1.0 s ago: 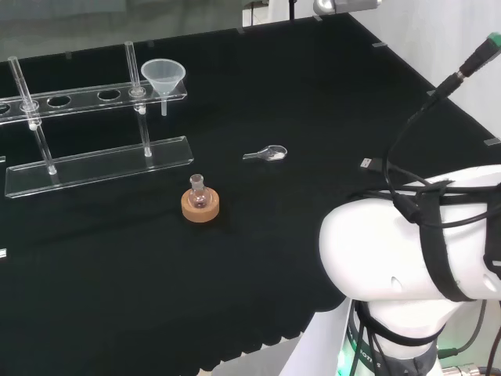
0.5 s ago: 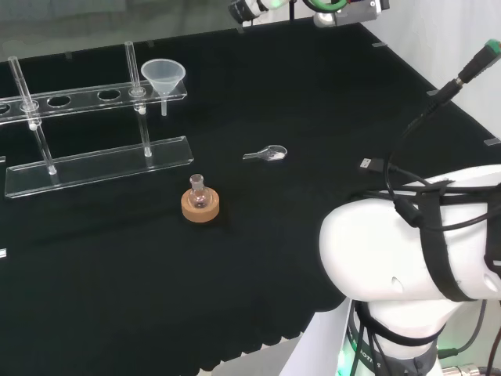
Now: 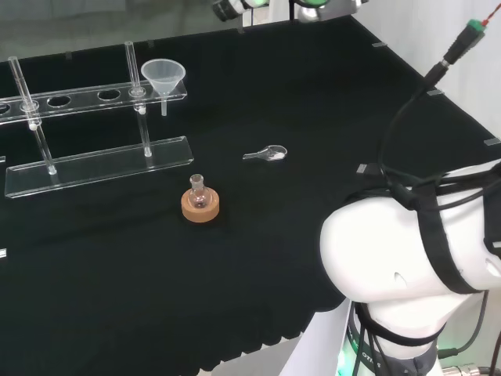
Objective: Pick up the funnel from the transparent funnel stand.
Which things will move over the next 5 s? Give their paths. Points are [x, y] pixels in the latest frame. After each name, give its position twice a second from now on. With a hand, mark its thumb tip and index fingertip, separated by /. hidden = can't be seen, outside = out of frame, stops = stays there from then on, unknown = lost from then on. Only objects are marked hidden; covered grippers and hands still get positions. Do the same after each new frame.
five-fingered robot hand: [217, 13]/[229, 0] [196, 12]/[207, 0] [198, 22]/[209, 0] [185, 31]/[194, 0] [145, 34]/[154, 0] [116, 65]/[127, 10] [127, 78]/[138, 26] [133, 84]/[143, 37] [146, 92]/[152, 52] [159, 93]/[160, 67] [159, 89]/[160, 67]

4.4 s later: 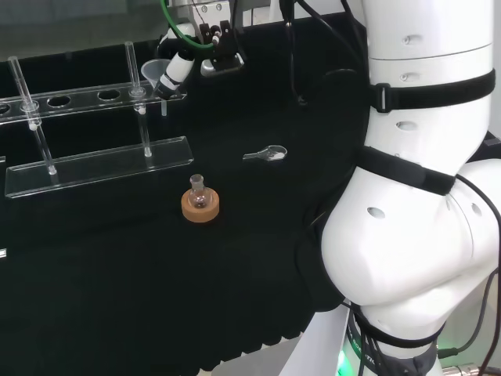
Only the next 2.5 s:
translucent plastic funnel: [164, 80] [162, 72] [161, 65] [158, 53] [153, 34] [150, 23]
five-fingered robot hand: [159, 93]/[160, 67] [159, 90]/[160, 67] [159, 87]/[160, 66] [157, 77]/[158, 58] [153, 57]/[154, 39] [150, 45]/[152, 27]

